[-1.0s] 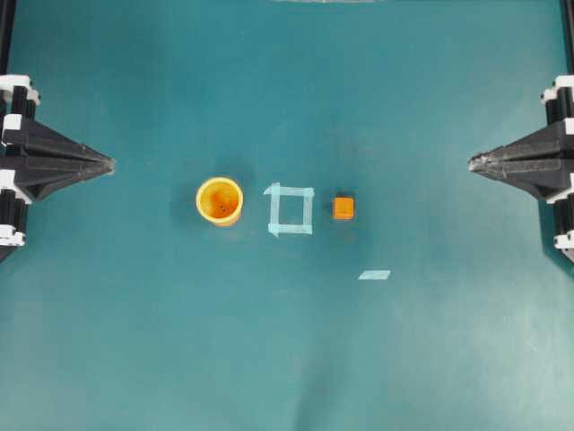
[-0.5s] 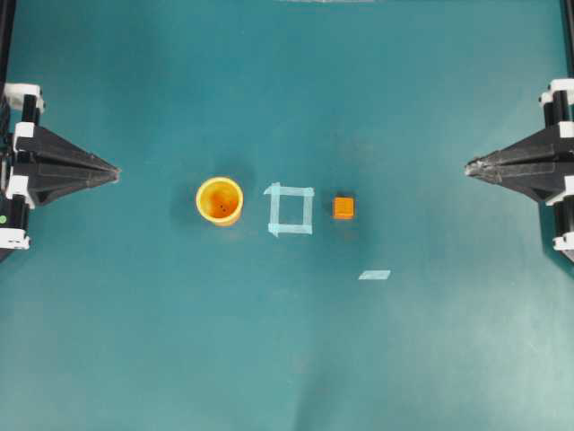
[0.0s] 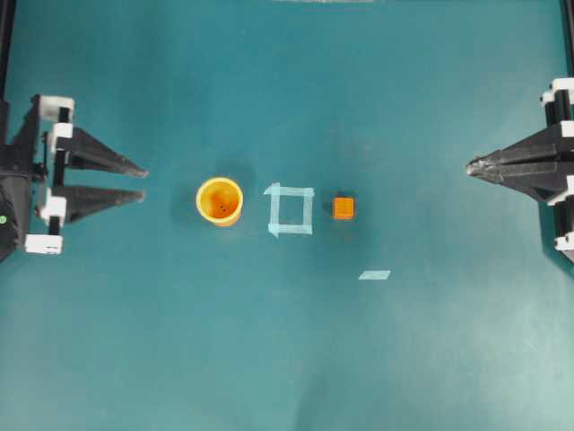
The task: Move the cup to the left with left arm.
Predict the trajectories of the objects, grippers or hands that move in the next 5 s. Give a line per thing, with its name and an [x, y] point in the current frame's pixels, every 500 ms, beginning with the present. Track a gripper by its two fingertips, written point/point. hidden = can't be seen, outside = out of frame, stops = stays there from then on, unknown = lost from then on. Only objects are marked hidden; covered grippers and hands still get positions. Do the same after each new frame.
orange cup: [220, 201] [220, 201] [220, 201] [220, 201] [220, 201] [220, 201] [220, 201] [218, 202] [216, 202] [193, 203] [157, 204]
robot's left gripper: [150, 168]/[147, 201] [185, 171]/[182, 233] [182, 170]/[181, 229] [184, 165]/[186, 224] [208, 171]/[210, 229] [213, 176]/[215, 233] [233, 175]/[235, 232] [237, 179]/[239, 228] [239, 183]/[239, 231] [212, 182]/[212, 230] [180, 183]/[179, 232]
robot's right gripper: [479, 180]/[478, 157] [483, 178]/[481, 154] [485, 176]/[483, 152] [485, 175]/[484, 151] [485, 175]/[484, 151] [486, 174]/[484, 150] [486, 174]/[484, 151] [486, 174]/[484, 150] [486, 174]/[484, 151] [485, 175]/[483, 151] [488, 171]/[487, 147]

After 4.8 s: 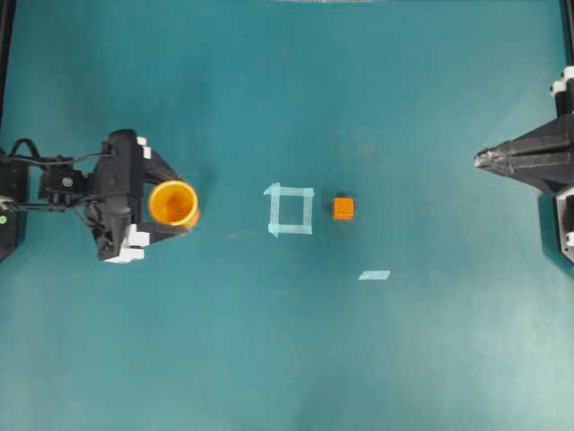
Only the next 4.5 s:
orange cup: [174, 205] [134, 203] [100, 202] [95, 203] [92, 204] [90, 204] [91, 203] [88, 201] stops
robot's left gripper: [194, 183]/[193, 231] [156, 181]/[154, 230] [120, 179]/[117, 229] [115, 181]/[113, 230] [113, 182]/[111, 231] [112, 183]/[109, 232] [113, 183]/[109, 233] [111, 180]/[106, 231] stops

